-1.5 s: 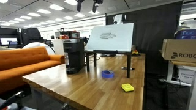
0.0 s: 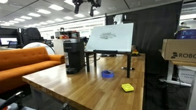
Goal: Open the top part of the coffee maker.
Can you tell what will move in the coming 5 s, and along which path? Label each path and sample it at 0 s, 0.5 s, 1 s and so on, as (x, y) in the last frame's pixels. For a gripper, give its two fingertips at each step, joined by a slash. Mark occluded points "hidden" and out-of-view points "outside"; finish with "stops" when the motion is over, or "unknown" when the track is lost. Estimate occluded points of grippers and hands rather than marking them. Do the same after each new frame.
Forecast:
gripper: (92, 16)/(77, 14) (80, 29)/(69, 26) (73, 31)/(69, 32) (79, 39)/(77, 38) (80, 43)/(77, 41) (77, 46)/(78, 42) (77, 44)/(78, 40) (75, 39)/(76, 35) (72, 38)/(72, 33) (67, 39)/(67, 33) (66, 39)/(66, 34)

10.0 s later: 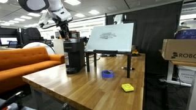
black and silver coffee maker lid: (72, 40) (72, 40) (72, 40) (72, 40) (72, 40) (72, 40) (71, 39) (71, 37) (73, 34) stops
gripper: (67, 40)/(68, 32) (69, 42)/(69, 34) (73, 40)/(72, 33) (70, 42)/(70, 35) (68, 43)/(68, 35) (69, 41)/(69, 33) (67, 39)/(67, 32) (67, 35)/(67, 27) (67, 31)/(66, 22) (62, 35)/(61, 26) (61, 37)/(58, 30)

